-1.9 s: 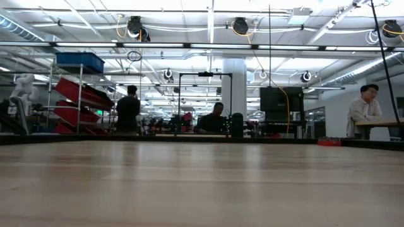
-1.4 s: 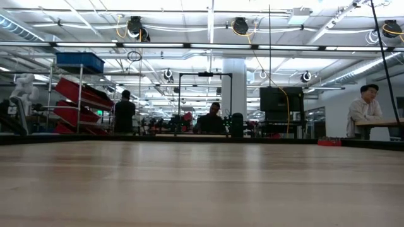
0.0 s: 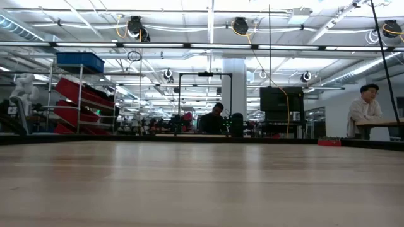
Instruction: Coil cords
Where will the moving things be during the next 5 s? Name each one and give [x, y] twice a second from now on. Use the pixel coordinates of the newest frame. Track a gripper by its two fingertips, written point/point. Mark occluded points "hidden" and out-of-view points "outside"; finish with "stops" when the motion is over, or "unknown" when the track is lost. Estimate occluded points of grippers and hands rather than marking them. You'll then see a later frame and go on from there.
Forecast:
black spool of blue cord: hidden hidden hidden [196, 64] [196, 95] [196, 125] [198, 136] [199, 140] stops
right gripper: outside outside outside [201, 51]/[200, 57] [199, 84]/[199, 88] [197, 116]/[197, 119] [199, 127]/[199, 129] [202, 129]/[202, 130] [205, 122]/[206, 123] [239, 30]/[241, 33] outside

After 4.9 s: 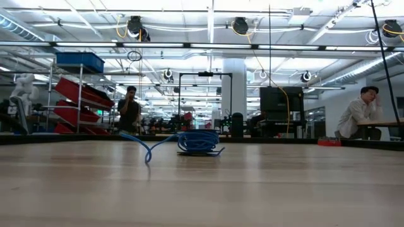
left gripper: outside outside outside outside [183, 29]/[182, 31] [153, 41]/[152, 43] [131, 41]/[130, 43] [118, 47]/[117, 48] [105, 38]/[103, 40] [95, 37]/[94, 39] [91, 41]/[89, 43]
right gripper: outside outside outside [371, 27]/[372, 31] [349, 48]/[351, 51] [344, 44]/[345, 47] [331, 54]/[332, 56] [326, 58]/[327, 60] [328, 55]/[330, 57] [331, 51]/[332, 53] [329, 54]/[330, 56]

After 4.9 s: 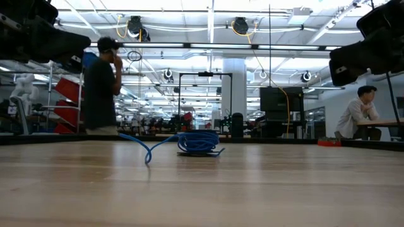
left gripper: [90, 41]/[89, 43] [92, 42]/[90, 44] [92, 42]/[90, 44] [97, 45]/[95, 47] stops
right gripper: [330, 53]/[331, 55] [322, 57]/[323, 60] [321, 61]/[323, 62] stops

